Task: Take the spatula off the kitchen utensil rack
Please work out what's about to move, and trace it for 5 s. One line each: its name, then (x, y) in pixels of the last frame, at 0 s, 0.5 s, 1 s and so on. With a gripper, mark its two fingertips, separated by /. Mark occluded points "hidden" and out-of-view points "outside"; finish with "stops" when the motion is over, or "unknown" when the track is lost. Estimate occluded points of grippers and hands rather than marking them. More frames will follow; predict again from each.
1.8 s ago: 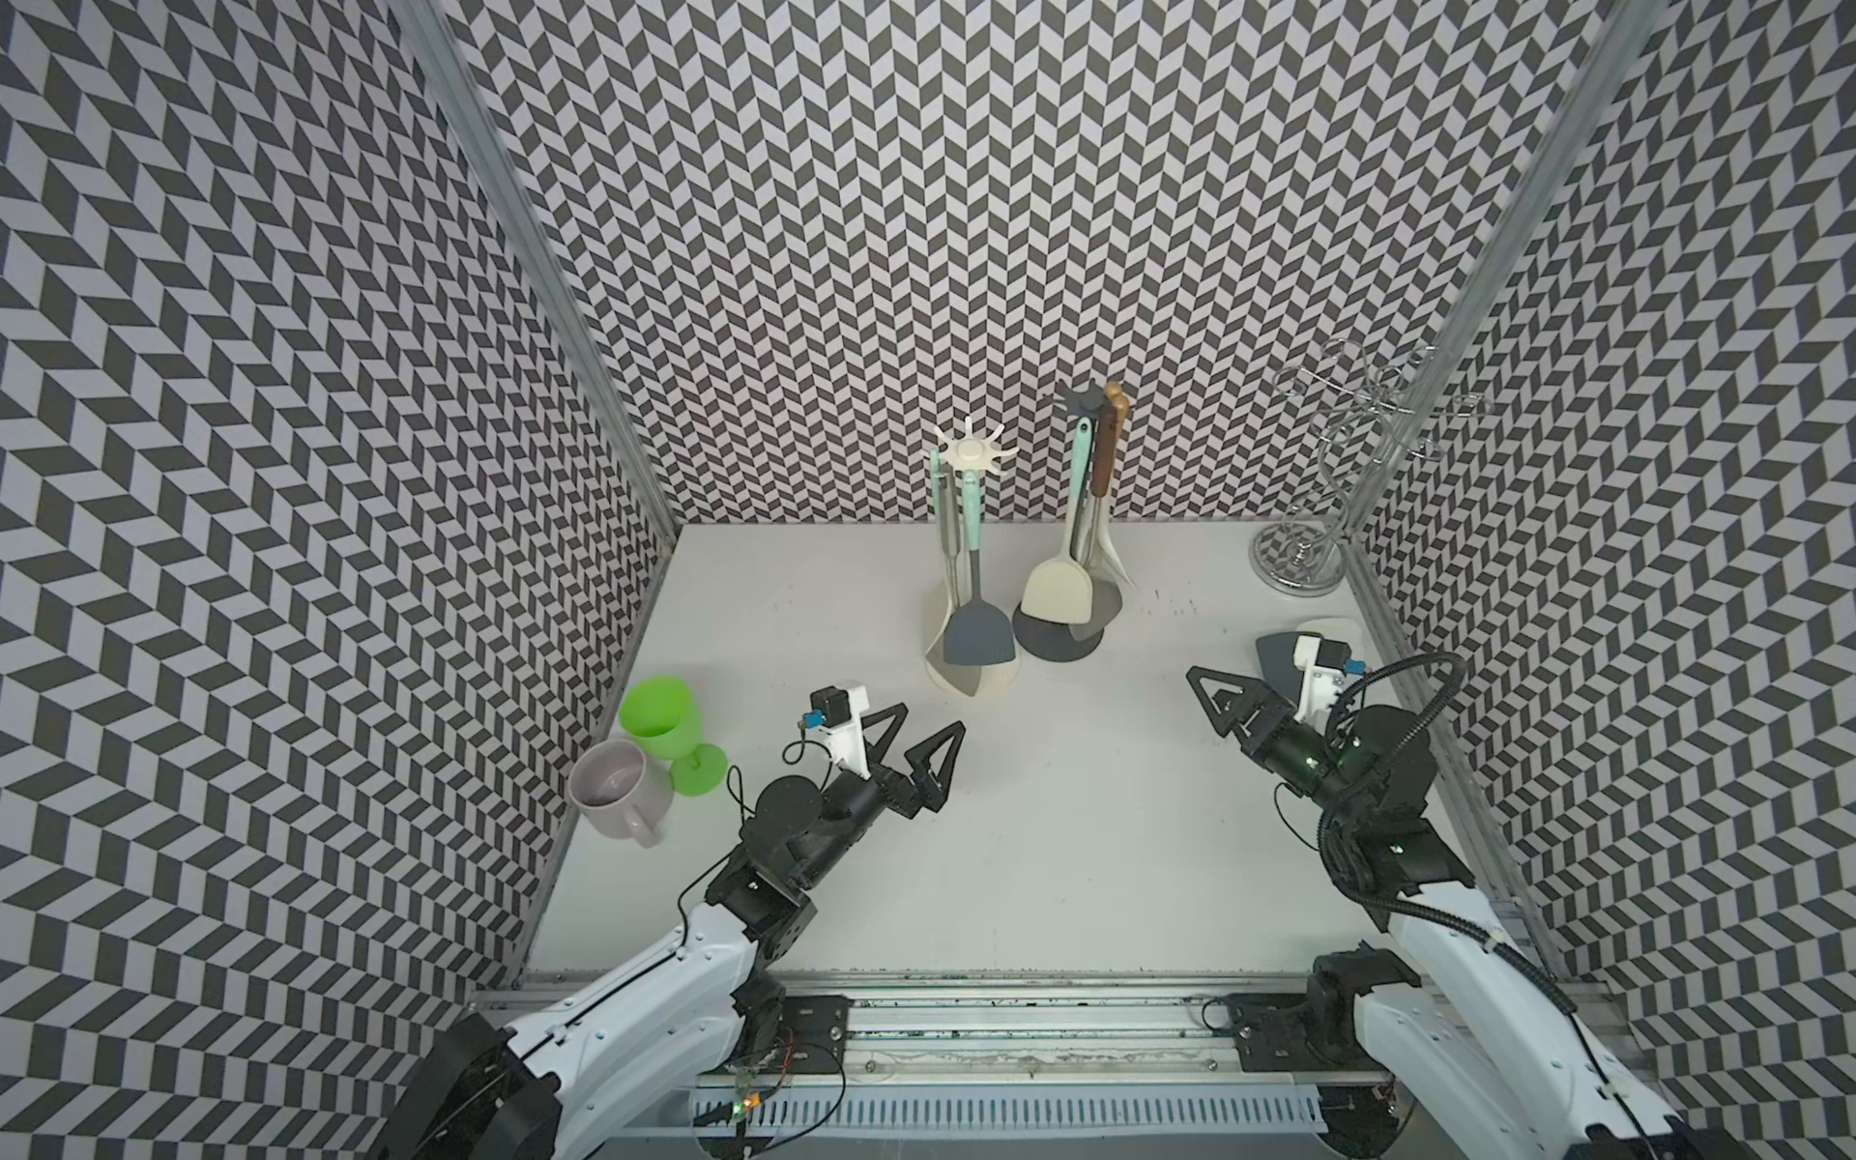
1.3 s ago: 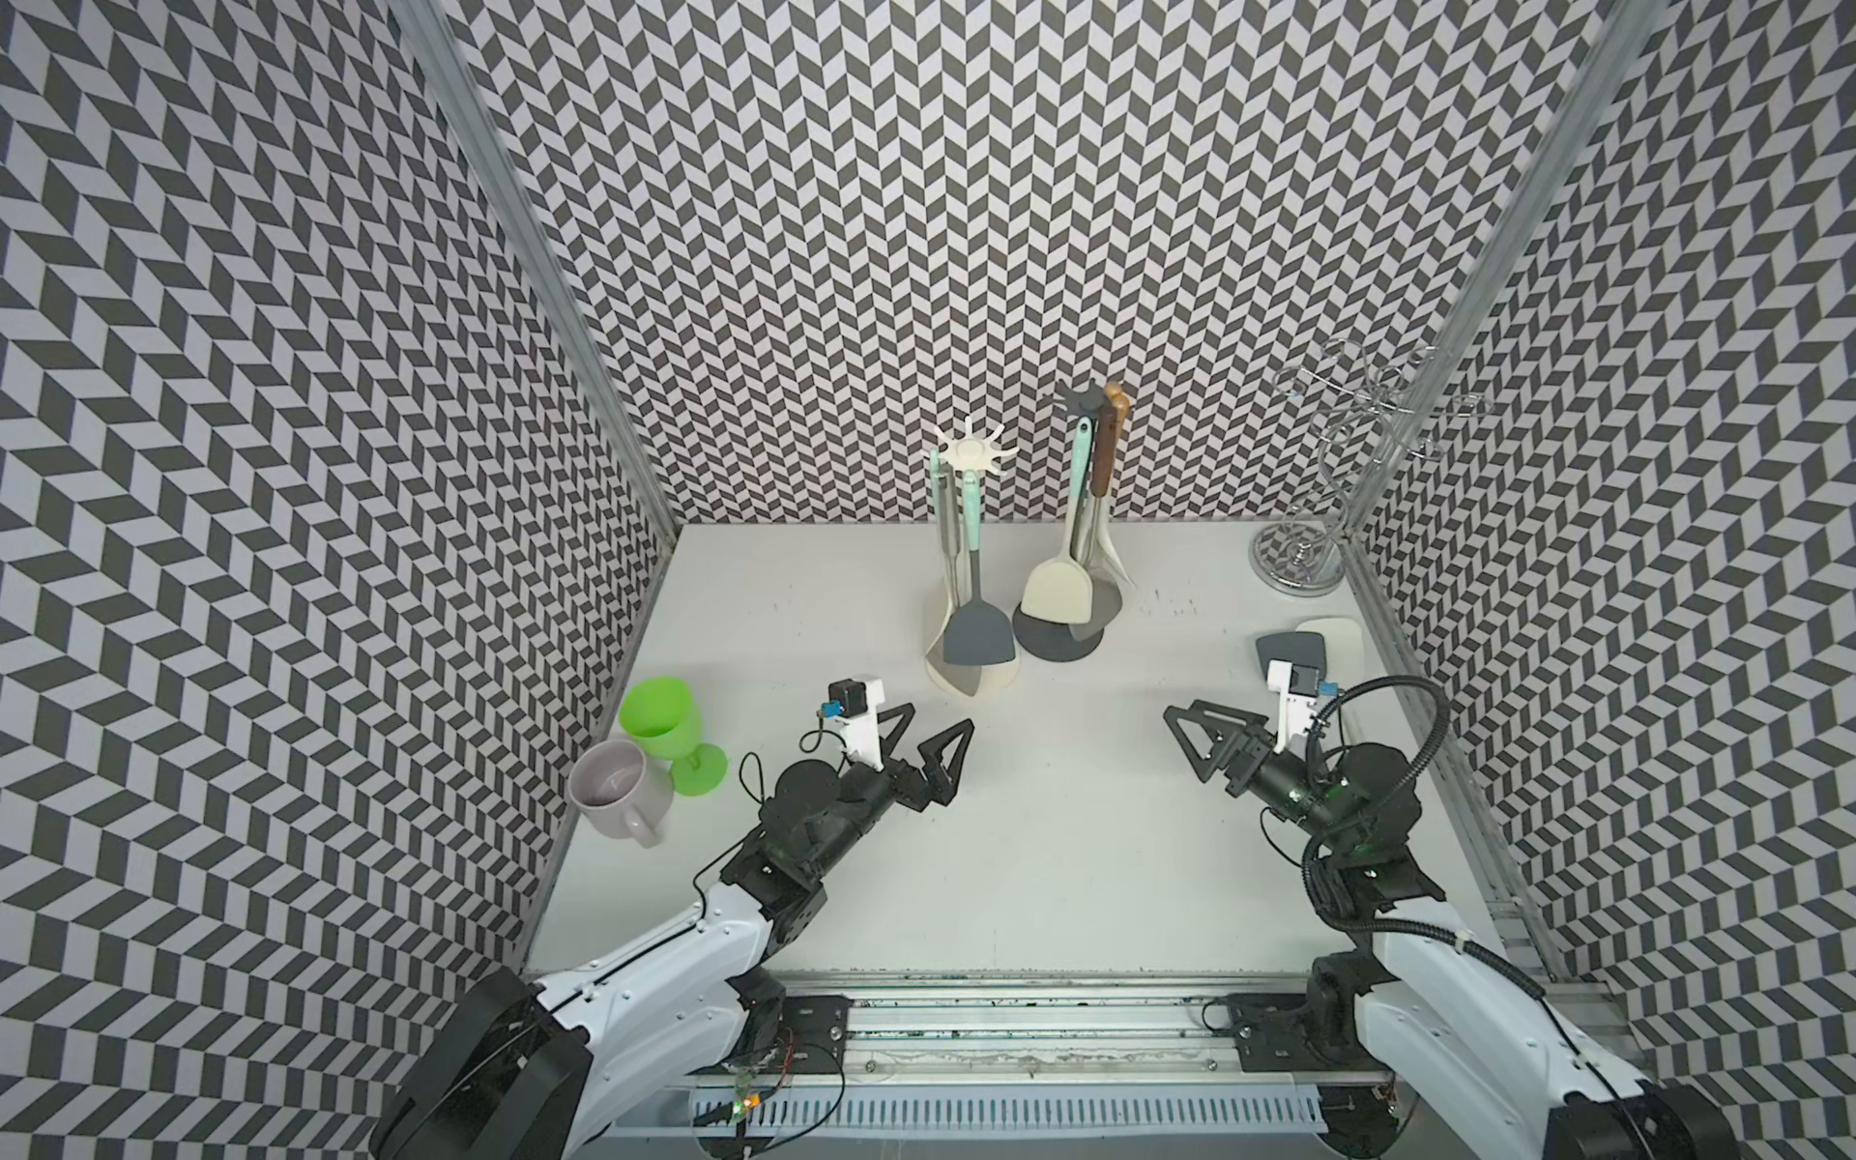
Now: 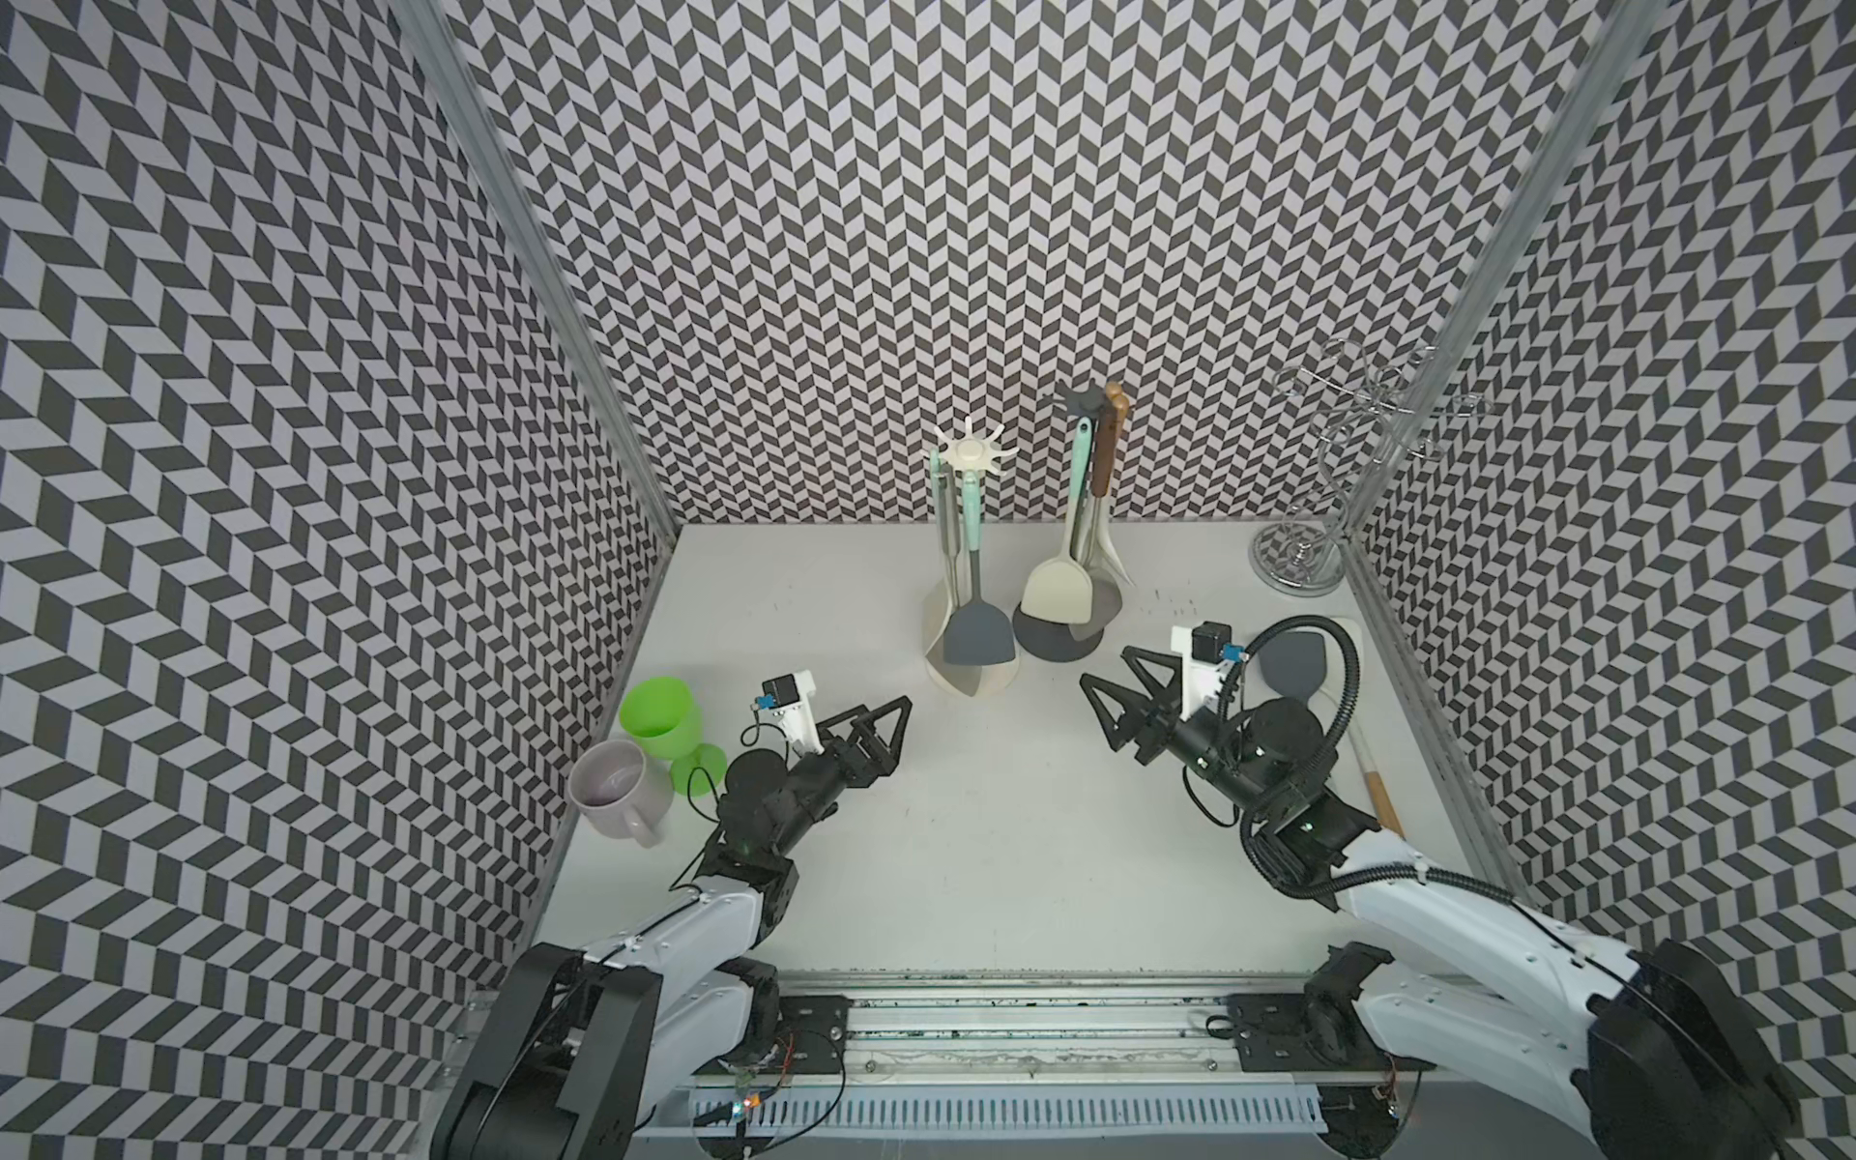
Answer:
grey spatula with mint handle: (977, 589) (977, 589) (977, 589) (973, 589) (1061, 688) (1128, 761) (1123, 753) (1115, 753) (1104, 751) stops
robot's left gripper: (870, 709)/(910, 704) (872, 706)/(909, 701) (873, 706)/(909, 702) (873, 705)/(909, 701) (873, 703)/(908, 700) (869, 697)/(905, 698) (868, 698)/(905, 700) (885, 702)/(925, 713) (943, 709)/(990, 741) (975, 684)/(1022, 717) (983, 658)/(1035, 690)
robot's right gripper: (1082, 678)/(1123, 653) (1021, 611)/(1060, 588) (974, 585)/(1007, 564) (957, 561)/(975, 550) (963, 561)/(971, 556) (973, 573)/(981, 568) (990, 583)/(997, 577) (1033, 631)/(1040, 625) (1086, 703)/(1093, 696) (1121, 721)/(1128, 715) (1112, 708)/(1118, 703)

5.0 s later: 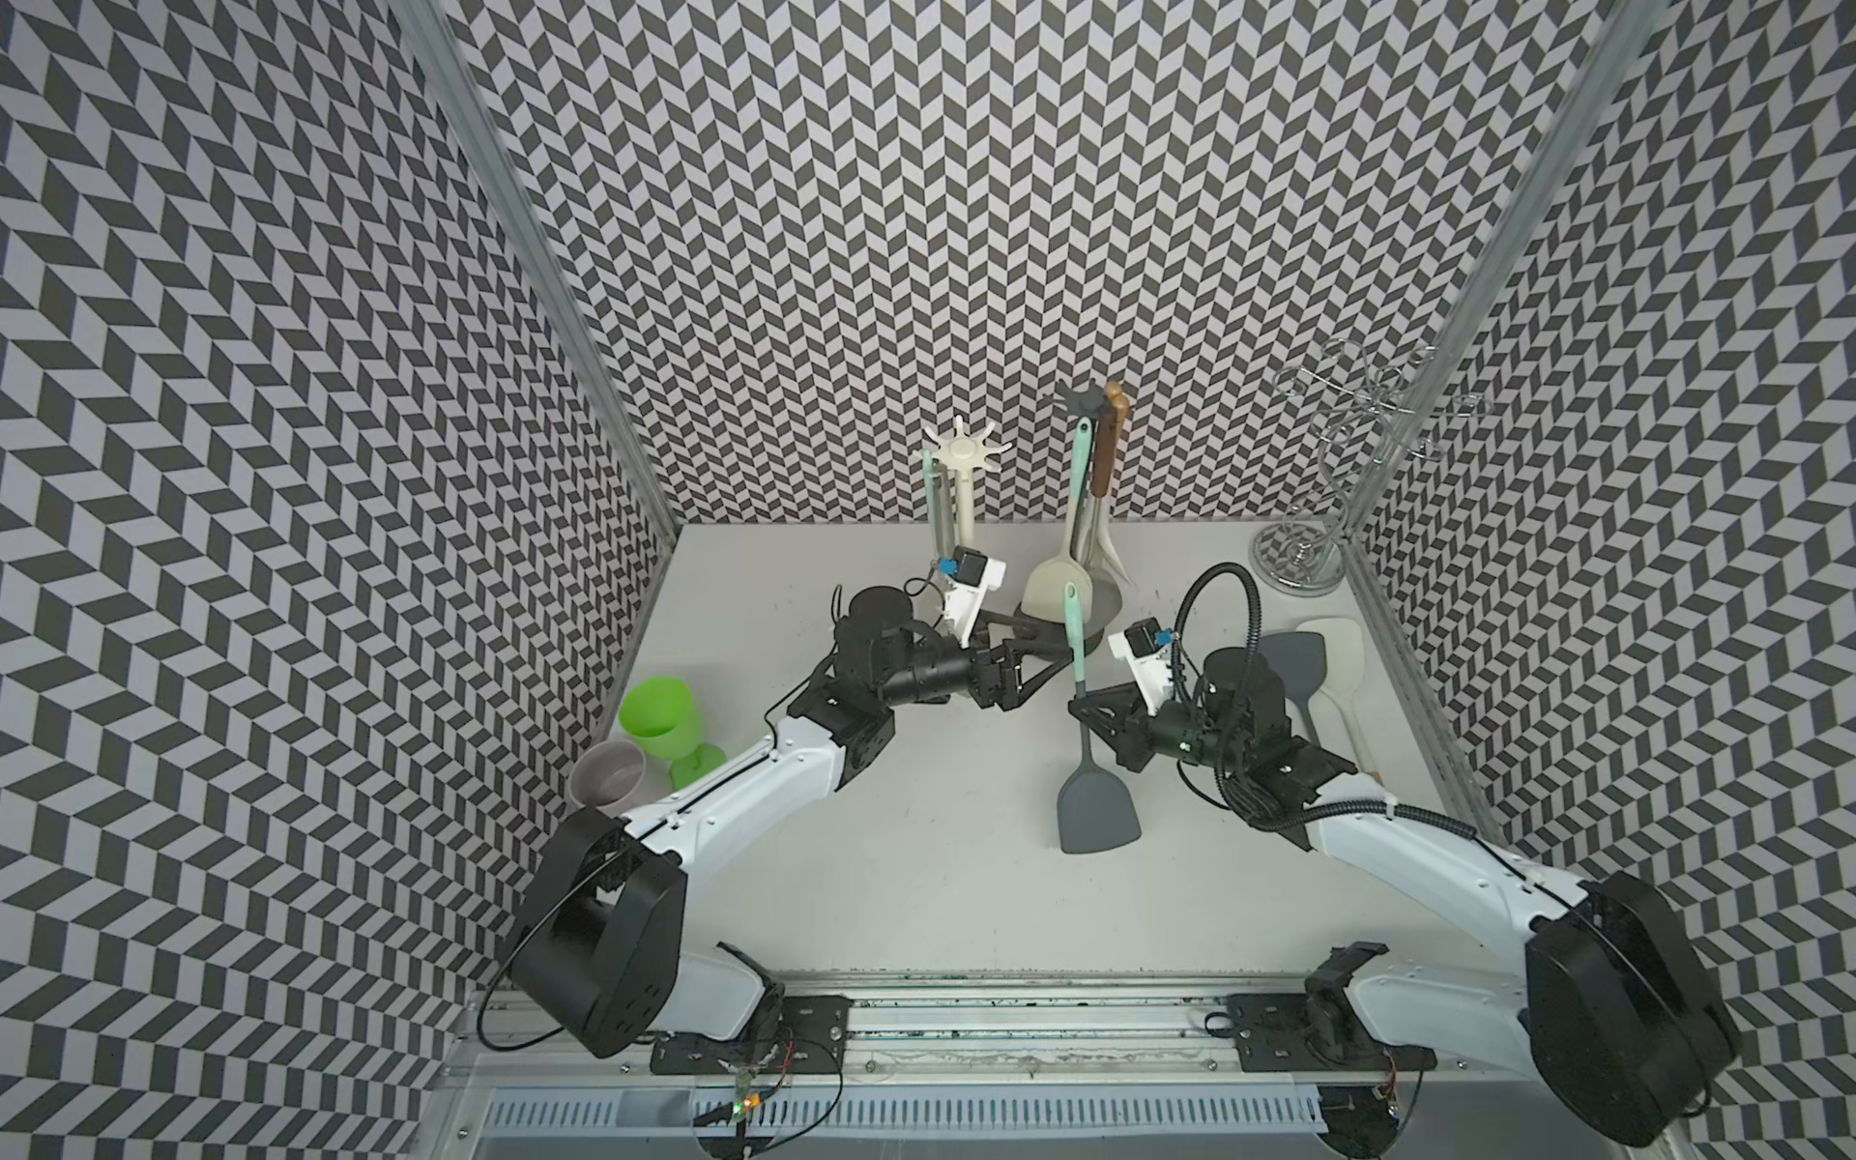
grey spatula with mint handle: (1090, 751) (1087, 758) (1085, 760) (1081, 765) (1078, 766) (1073, 748) (1058, 719) (1066, 701) (1079, 688) (1099, 681) (1110, 672)
robot's left gripper: (983, 658)/(1035, 690) (1001, 638)/(1045, 668) (1057, 642)/(1081, 663) (1085, 660)/(1088, 663) (1077, 658)/(1082, 662) (1061, 640)/(1067, 644) (1038, 616)/(1044, 619) (1012, 604)/(1018, 608) (1030, 619)/(1038, 624) (1067, 650)/(1076, 657) (1065, 659)/(1075, 666)
robot's right gripper: (1112, 708)/(1118, 703) (1088, 706)/(1093, 702) (1067, 713)/(1071, 708) (1057, 724)/(1060, 719) (1059, 726)/(1062, 720) (1059, 727)/(1069, 710) (1068, 718)/(1095, 685) (1107, 691)/(1133, 681) (1132, 655)/(1113, 703) (1112, 655)/(1089, 704) (1100, 653)/(1086, 684)

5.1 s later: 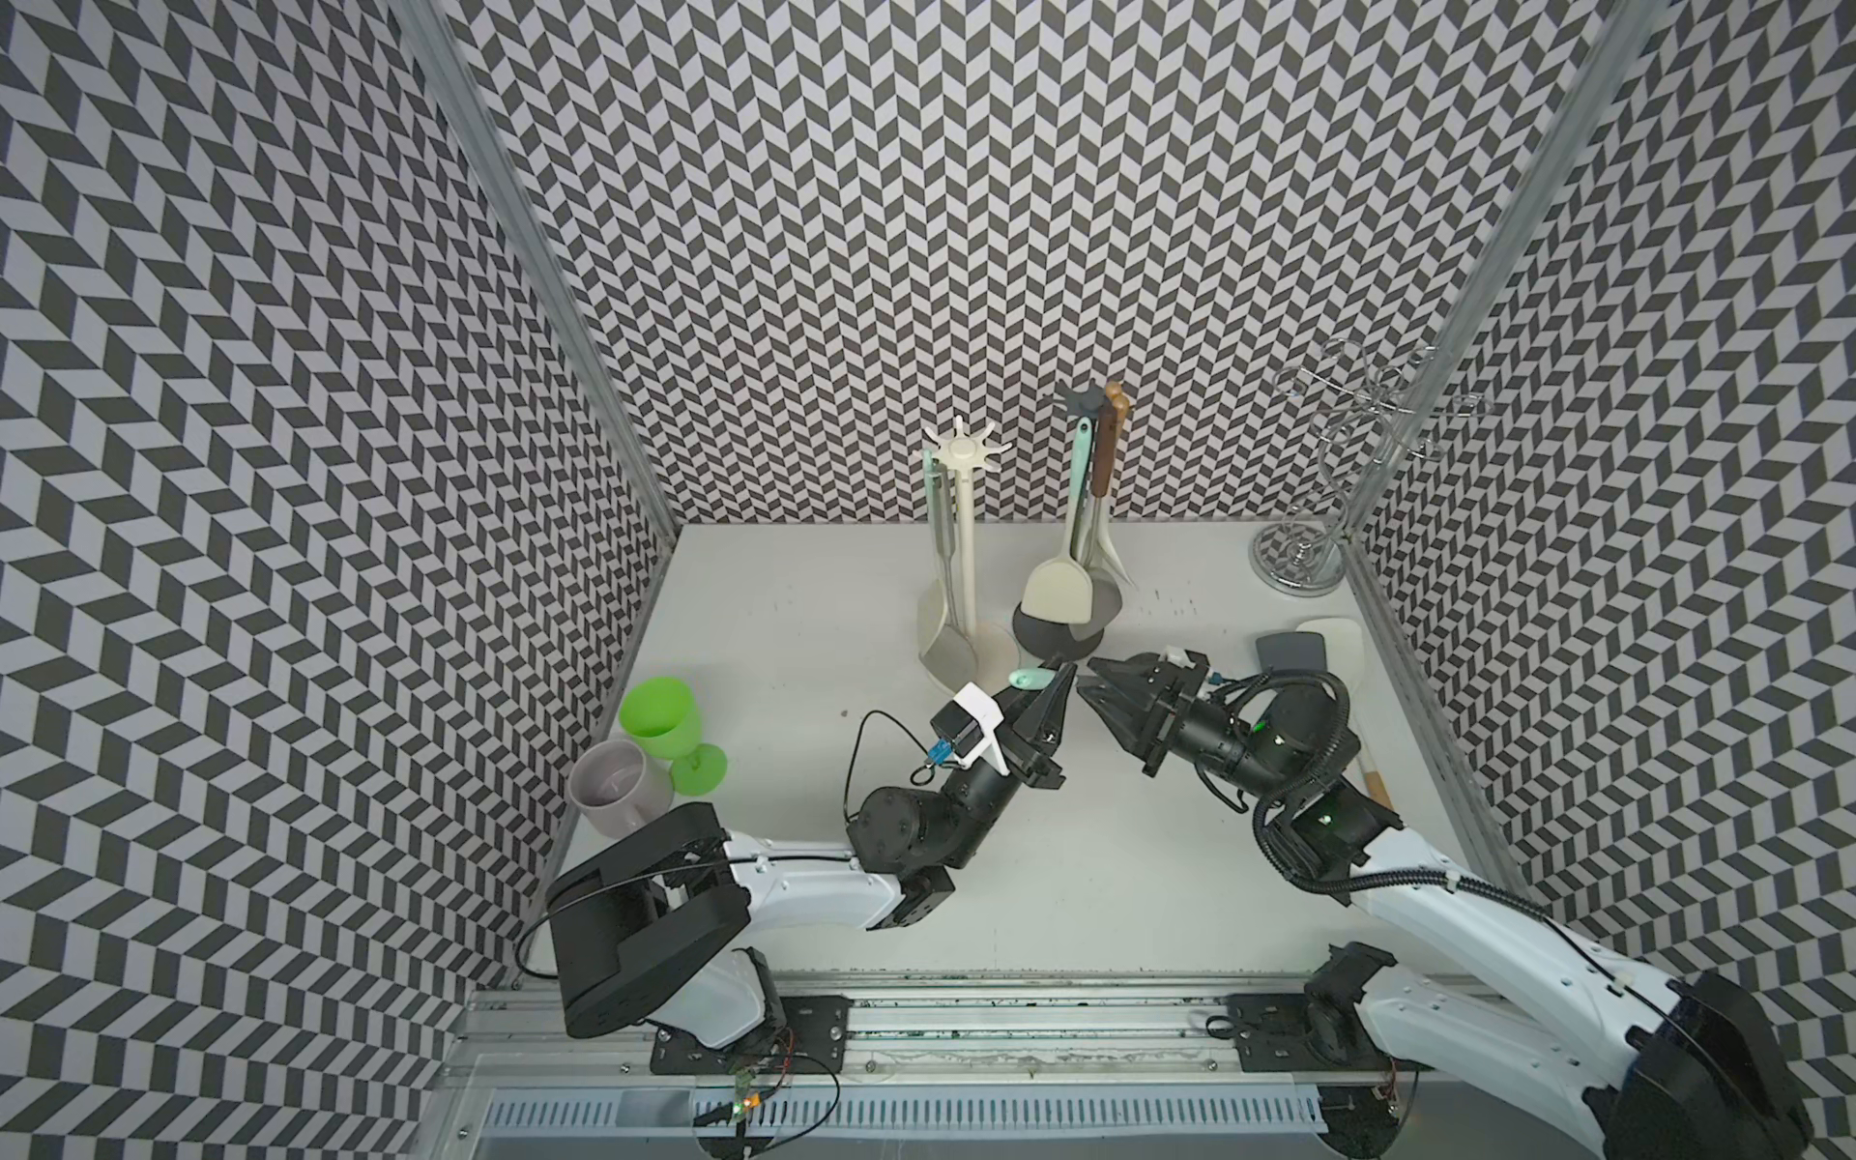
grey spatula with mint handle: (1111, 670) (1125, 650) (1198, 640) (1259, 635) (1238, 655) (1227, 667) (1220, 676) (1207, 693) (1189, 703) (1183, 702) (1201, 682)
robot's left gripper: (1066, 659)/(1076, 667) (1061, 668)/(1081, 684) (1018, 662)/(1081, 708) (988, 694)/(1049, 721) (980, 698)/(1042, 721) (960, 702)/(1023, 727) (957, 698)/(1018, 720) (952, 698)/(1012, 721) (941, 703)/(1001, 720) (937, 705)/(995, 717) (926, 702)/(982, 714)
robot's right gripper: (1092, 658)/(1082, 683) (1100, 651)/(1096, 658) (1205, 616)/(1204, 623) (1220, 653)/(1226, 657) (1204, 683)/(1211, 684) (1194, 691)/(1200, 693) (1192, 700)/(1199, 701) (1181, 723)/(1187, 725) (1163, 728)/(1168, 729) (1157, 729)/(1162, 730) (1188, 689)/(1195, 690)

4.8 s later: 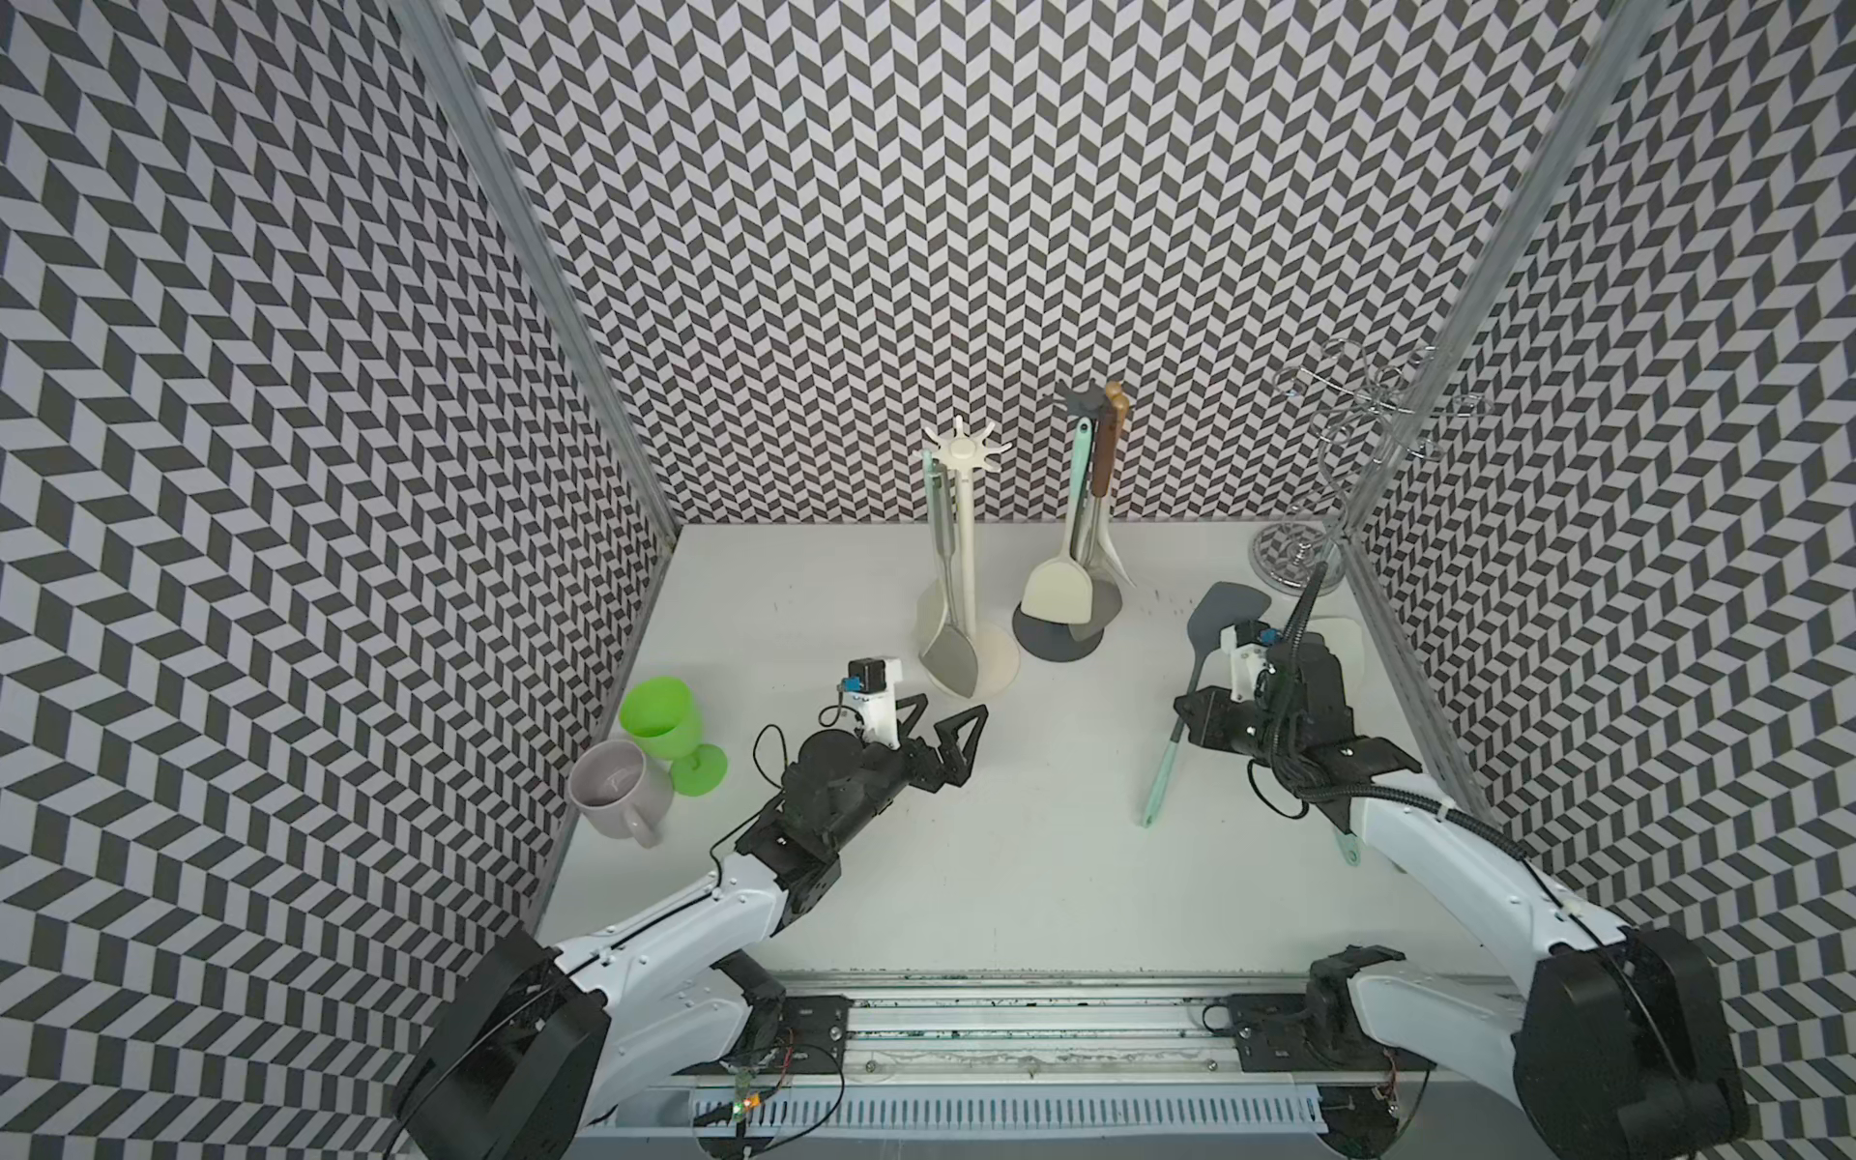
grey spatula with mint handle: (1203, 679) (1197, 687) (1217, 706) (1237, 724) (1247, 731) stops
robot's left gripper: (929, 699)/(986, 712) (926, 705)/(980, 716) (928, 709)/(982, 720) (925, 704)/(978, 716) (922, 706)/(976, 718) (922, 706)/(976, 718) (921, 705)/(975, 717) (921, 704)/(975, 721) (924, 707)/(976, 747) (873, 706)/(934, 742) (929, 712)/(992, 739)
robot's right gripper: (1176, 703)/(1182, 705) (1194, 706)/(1201, 706) (1219, 732)/(1226, 732) (1242, 754)/(1250, 753) (1253, 756)/(1262, 755) (1263, 757)/(1274, 756) (1266, 756)/(1286, 754) (1234, 669)/(1289, 673) (1210, 655)/(1278, 669) (1213, 694)/(1257, 702) (1174, 705)/(1205, 693)

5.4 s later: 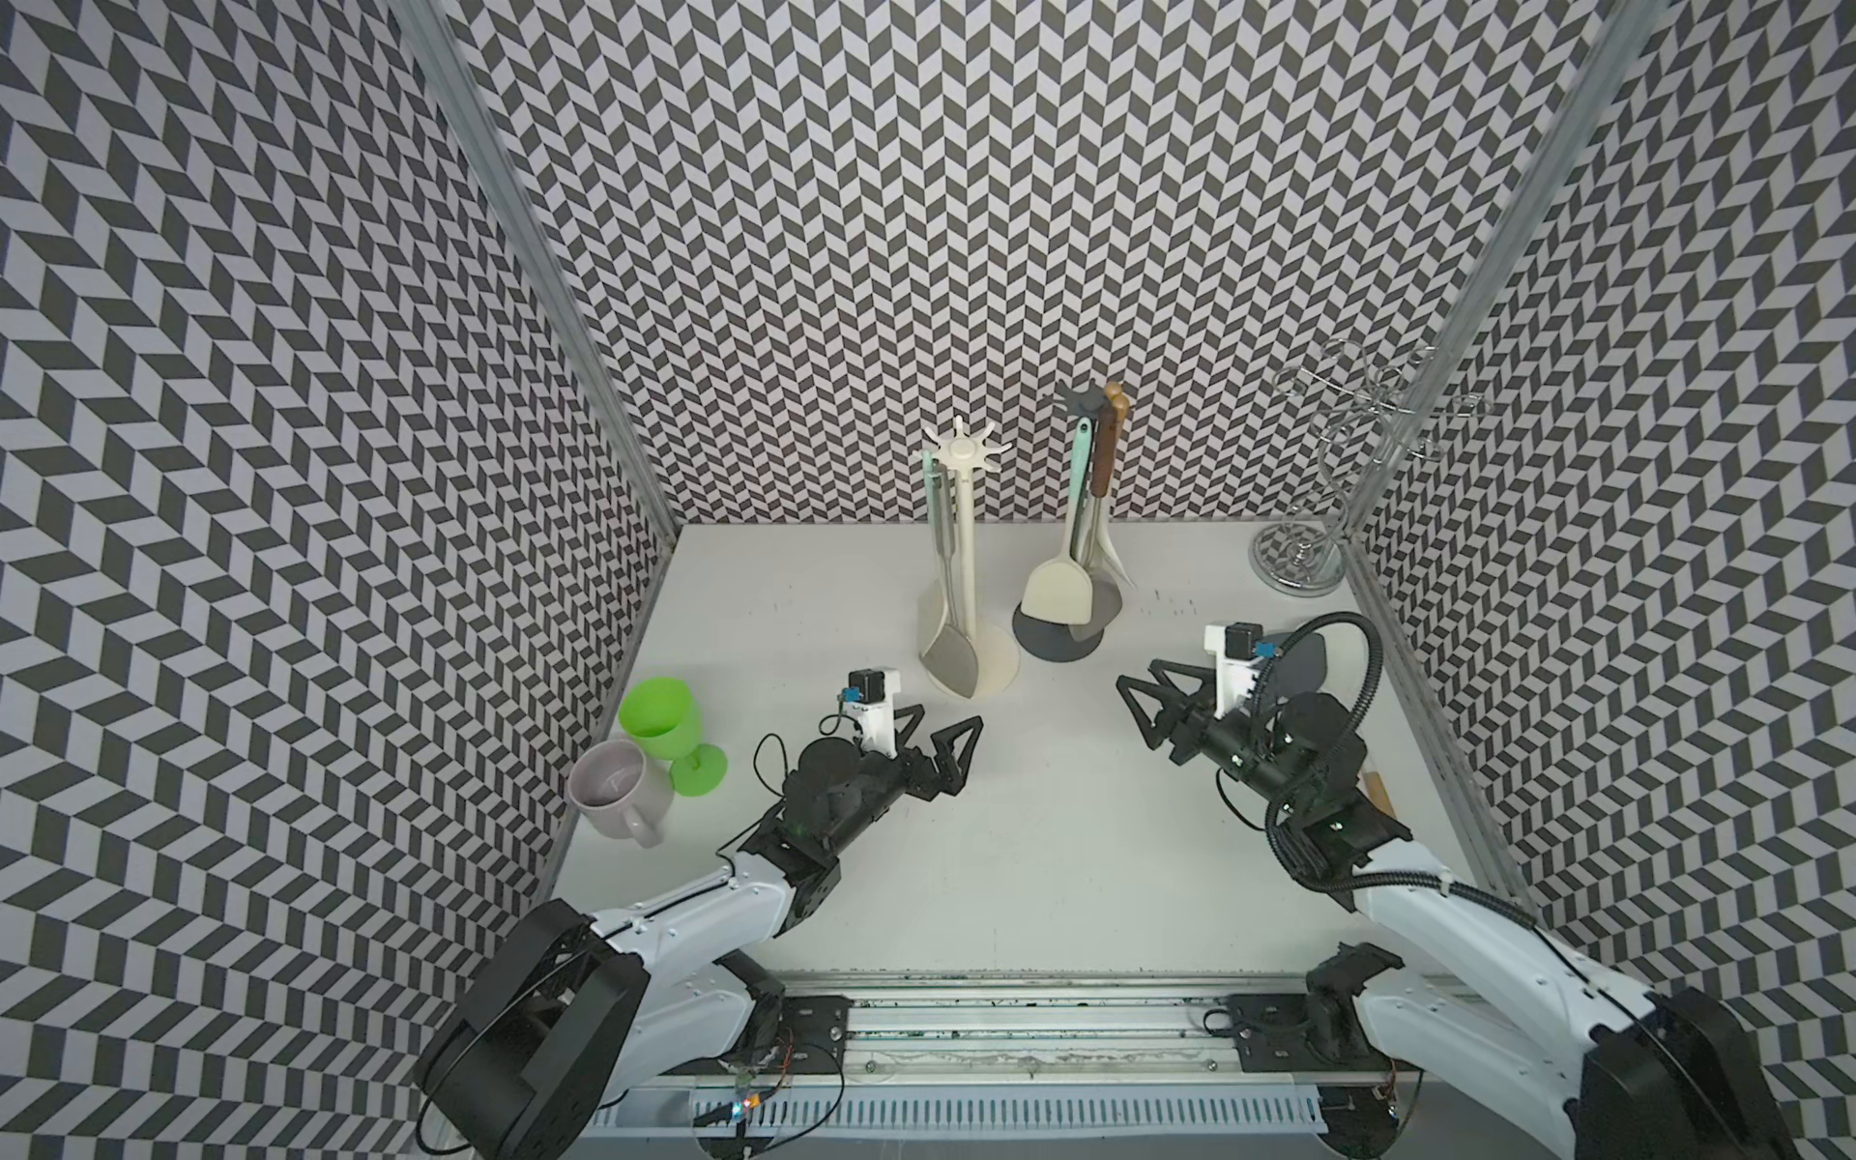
cream spatula with mint handle: (1064, 545) (1064, 545) (1064, 545) (1064, 545) (1046, 550) (1054, 556) (1066, 569) (1077, 629) (1085, 703) (1067, 733) (1046, 760)
robot's left gripper: (925, 709)/(980, 722) (907, 701)/(957, 708) (899, 697)/(948, 704) (896, 695)/(946, 703) (896, 696)/(946, 703) (895, 696)/(945, 704) (893, 695)/(943, 704) (897, 696)/(945, 710) (930, 704)/(976, 736) (949, 708)/(988, 754) (969, 709)/(994, 750)
robot's right gripper: (1118, 681)/(1150, 666) (1068, 584)/(1090, 577) (1049, 543)/(1070, 538) (1048, 532)/(1071, 528) (1045, 531)/(1053, 529) (1046, 538)/(1053, 536) (1053, 553)/(1061, 549) (1063, 614)/(1069, 609) (1071, 692)/(1076, 687) (1045, 726)/(1050, 720) (1020, 754)/(1024, 747)

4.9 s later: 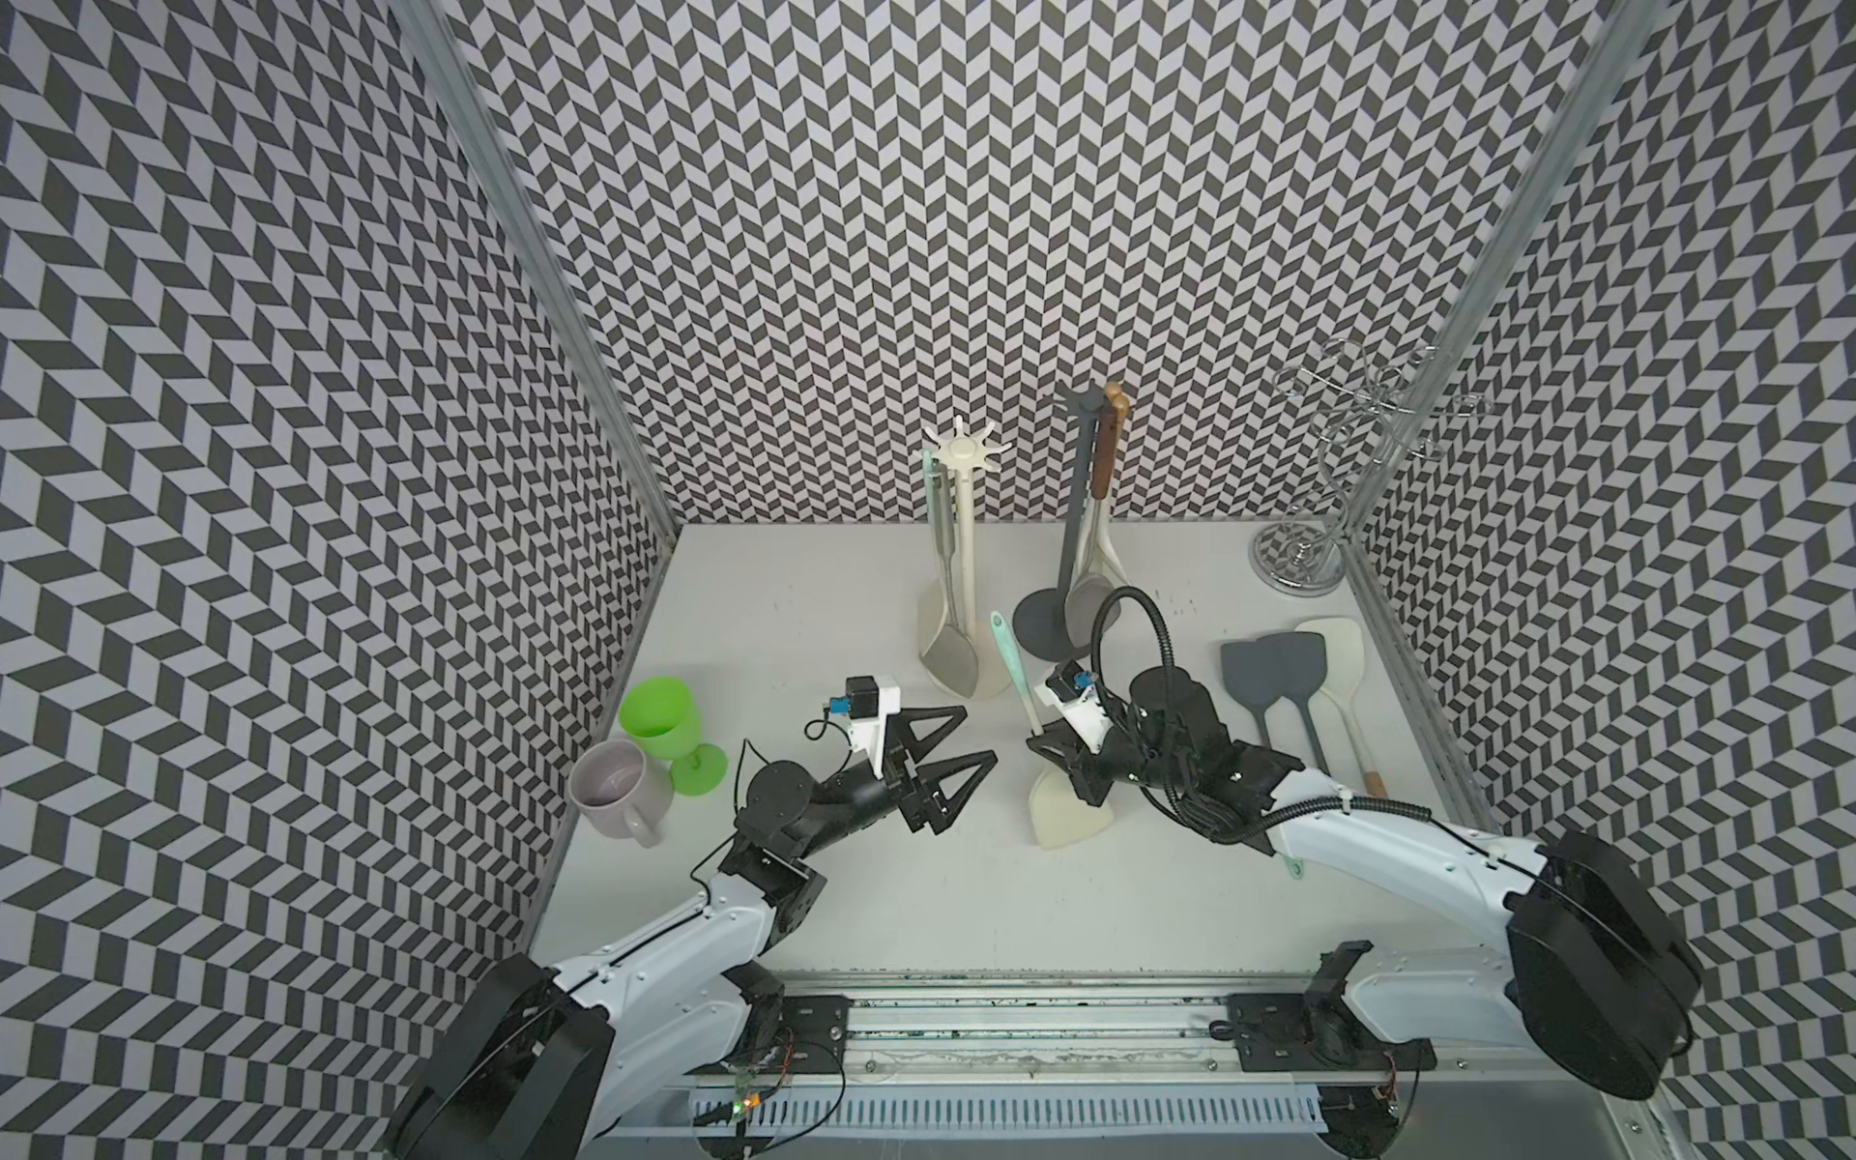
cream spatula with mint handle: (1053, 754) (1027, 776) (1016, 787) (1015, 789) (1015, 789) (1015, 717) (1018, 667) (1032, 667) (1058, 658) (1145, 637) (1253, 609)
robot's left gripper: (966, 712)/(994, 755) (969, 707)/(985, 736) (967, 699)/(979, 721) (967, 703)/(973, 712) (962, 698)/(965, 702) (921, 651)/(926, 654) (941, 641)/(949, 645) (980, 674)/(988, 681) (990, 698)/(999, 705) (961, 680)/(1024, 729) (975, 669)/(1030, 698)
robot's right gripper: (1028, 744)/(1032, 737) (1008, 766)/(1012, 758) (994, 775)/(997, 766) (993, 782)/(996, 774) (992, 780)/(999, 763) (988, 741)/(1032, 693) (1027, 694)/(1035, 721) (1027, 668)/(1015, 716) (1027, 672)/(1024, 679) (1106, 635)/(1104, 641) (1194, 643)/(1198, 646)

